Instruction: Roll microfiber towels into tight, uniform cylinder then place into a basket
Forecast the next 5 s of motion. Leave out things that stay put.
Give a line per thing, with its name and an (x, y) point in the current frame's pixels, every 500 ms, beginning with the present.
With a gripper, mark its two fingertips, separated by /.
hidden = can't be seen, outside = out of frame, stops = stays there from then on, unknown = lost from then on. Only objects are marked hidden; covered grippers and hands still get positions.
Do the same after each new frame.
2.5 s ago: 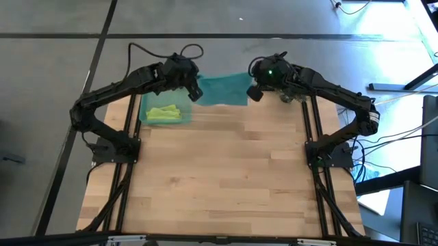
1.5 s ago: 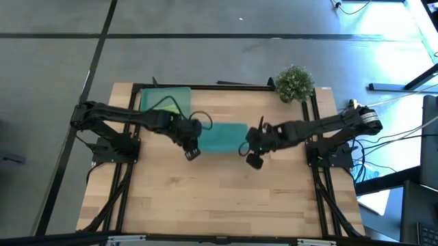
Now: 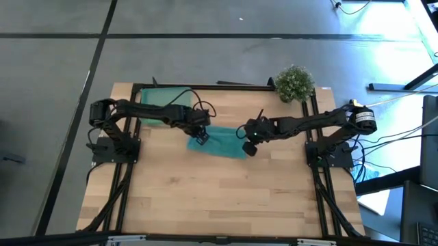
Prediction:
robot's left gripper: (196, 132)/(196, 132) (198, 127)/(200, 129) (197, 134)/(199, 137) (191, 148)/(193, 151) (190, 167)/(191, 171) (197, 146)/(198, 150) (194, 163)/(195, 166) (197, 149)/(198, 152) (197, 150)/(198, 154) (200, 152)/(201, 155) (198, 142)/(200, 145)
robot's right gripper: (247, 136)/(247, 136) (246, 138)/(248, 134) (239, 151)/(241, 145) (240, 158)/(243, 152) (237, 146)/(241, 141) (234, 151)/(235, 146) (232, 142)/(234, 137) (228, 147)/(229, 141) (228, 145)/(230, 139) (227, 148)/(228, 142) (228, 171)/(225, 165)

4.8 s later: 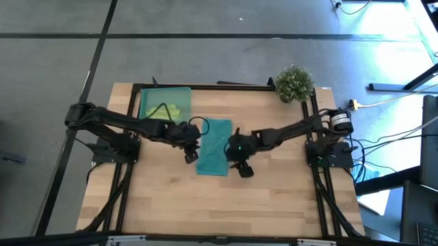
teal microfiber towel: (214, 147) (214, 146) (213, 145) (213, 141) (214, 137) (214, 132) (215, 127) (215, 123) (215, 123) (216, 123) (217, 130)
robot's right gripper: (229, 166)/(227, 159) (226, 172)/(223, 165) (225, 174)/(222, 167) (222, 166)/(222, 166) (217, 157)/(217, 157) (218, 133)/(218, 133) (221, 115)/(221, 114) (222, 115)/(223, 113) (221, 120)/(223, 113) (225, 134)/(226, 128) (227, 155)/(228, 149)

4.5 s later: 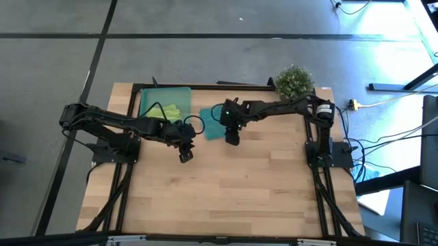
teal microfiber towel: (216, 123) (217, 130) (219, 136) (220, 141) (220, 141) (219, 145) (217, 147) (216, 142) stops
robot's left gripper: (193, 143)/(194, 146) (193, 143)/(194, 146) (193, 142)/(194, 146) (193, 142)/(194, 146) (194, 142)/(195, 146) (194, 142)/(195, 146) (194, 148)/(195, 152) (199, 154)/(198, 158) stops
robot's right gripper: (225, 134)/(226, 128) (227, 155)/(228, 149) (220, 163)/(220, 158) (223, 163)/(223, 156) (229, 162)/(229, 155) (228, 158)/(228, 158) (223, 160)/(223, 159) (222, 156)/(222, 156) stops

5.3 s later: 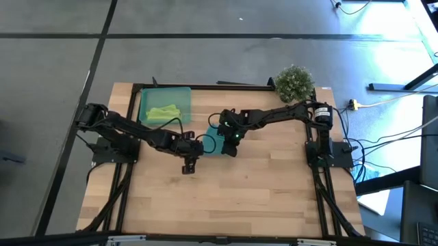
teal microfiber towel: (216, 139) (216, 139) (216, 139) (217, 138) (216, 136) (217, 135) (217, 148) (216, 154) stops
robot's left gripper: (199, 153)/(199, 158) (202, 150)/(202, 154) (203, 151)/(203, 155) (204, 150)/(204, 150) (207, 142)/(207, 142) (208, 136)/(208, 136) (200, 155)/(200, 155) (200, 167)/(200, 167) (201, 167)/(201, 167) (204, 156)/(204, 156) (203, 157)/(203, 157)
robot's right gripper: (222, 153)/(222, 153) (222, 153)/(222, 153) (222, 153)/(222, 153) (225, 151)/(225, 151) (225, 151)/(225, 151) (224, 153)/(224, 152) (225, 164)/(225, 164) (224, 162)/(224, 162) (224, 155)/(224, 155) (225, 159)/(225, 159) (223, 160)/(224, 159)

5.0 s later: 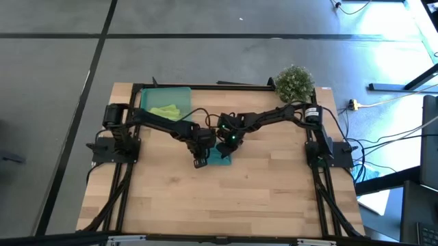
teal microfiber towel: (218, 152) (218, 152) (218, 152) (218, 152) (217, 152) (214, 149) (211, 149) stops
robot's left gripper: (203, 157)/(203, 157) (203, 157)/(203, 157) (203, 157)/(203, 157) (202, 157)/(202, 157) (202, 155)/(203, 157) (196, 145)/(196, 147) (197, 150)/(198, 152) (188, 151)/(189, 153) (180, 153)/(180, 155) (179, 148)/(180, 151) (178, 146)/(179, 148)
robot's right gripper: (223, 160)/(224, 159) (226, 154)/(228, 152) (229, 156)/(230, 153) (225, 159)/(226, 156) (225, 158)/(226, 154) (225, 158)/(226, 155) (223, 157)/(224, 153) (220, 154)/(221, 150) (220, 149)/(220, 145) (222, 154)/(221, 150) (223, 157)/(221, 153)

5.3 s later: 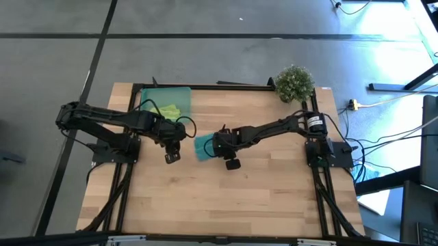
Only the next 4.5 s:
teal microfiber towel: (209, 147) (211, 150) (217, 162) (218, 163) (218, 160) stops
robot's left gripper: (179, 145)/(179, 148) (179, 145)/(179, 148) (179, 145)/(179, 148) (179, 145)/(180, 148) (196, 146)/(196, 149) (207, 157)/(207, 159) (210, 154)/(210, 157) stops
robot's right gripper: (223, 155)/(222, 151) (224, 157)/(224, 156) (225, 163)/(225, 163) (226, 162)/(226, 162) (225, 157)/(225, 157) (225, 158)/(225, 158) (225, 158)/(225, 158) (226, 157)/(226, 157) (225, 157)/(226, 157) (236, 144)/(238, 143)

